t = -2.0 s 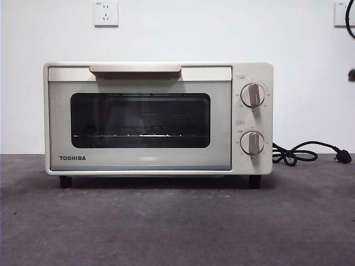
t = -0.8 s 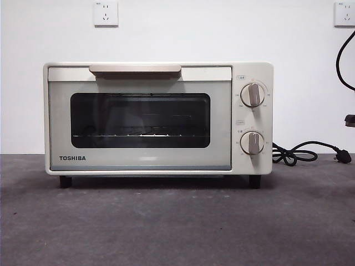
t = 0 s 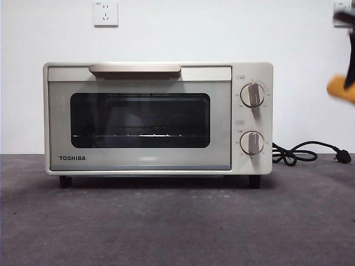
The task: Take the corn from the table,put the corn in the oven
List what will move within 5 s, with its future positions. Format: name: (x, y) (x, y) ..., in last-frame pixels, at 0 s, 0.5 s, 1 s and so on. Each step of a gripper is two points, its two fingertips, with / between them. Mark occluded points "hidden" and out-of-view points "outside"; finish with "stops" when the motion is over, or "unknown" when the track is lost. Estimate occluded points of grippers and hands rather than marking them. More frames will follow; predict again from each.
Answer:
yellow corn cob: (349, 92) (344, 14) (351, 3) (353, 1) (353, 1) (353, 1) (353, 1) hidden hidden hidden hidden
oven door with glass window: (140, 119) (140, 119) (140, 119) (140, 119) (140, 119) (139, 118) (136, 120) (132, 133) (129, 183) stops
left gripper: outside outside (128, 17)/(131, 15) (127, 40)/(130, 38) (125, 62)/(129, 60) (120, 67)/(125, 65) (115, 71)/(120, 69) (114, 74)/(120, 73) outside outside outside
right gripper: (346, 89)/(354, 86) (337, 8)/(349, 7) outside outside outside outside outside outside outside outside outside

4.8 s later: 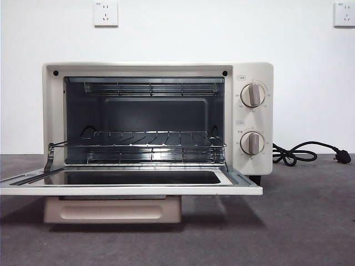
yellow corn cob: hidden (155, 3) (117, 54) (105, 94) (122, 106) (152, 120) (162, 127) stops
right gripper: outside outside (97, 80)/(111, 68) (97, 100)/(109, 87) (116, 112)/(126, 99) (131, 120)/(148, 98) (135, 123)/(157, 95) (132, 128)/(156, 97) (112, 77)/(138, 52) outside outside

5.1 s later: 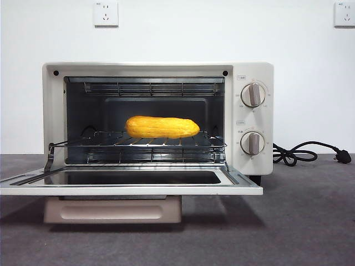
oven door with glass window: (129, 182) (129, 182) (129, 182) (129, 182) (129, 182) (132, 163) (141, 118) stops
left gripper: outside (26, 56)/(30, 53) outside outside (14, 187)/(17, 185) (16, 173)/(21, 170) (53, 64)/(56, 61) (43, 32)/(47, 28) outside outside outside

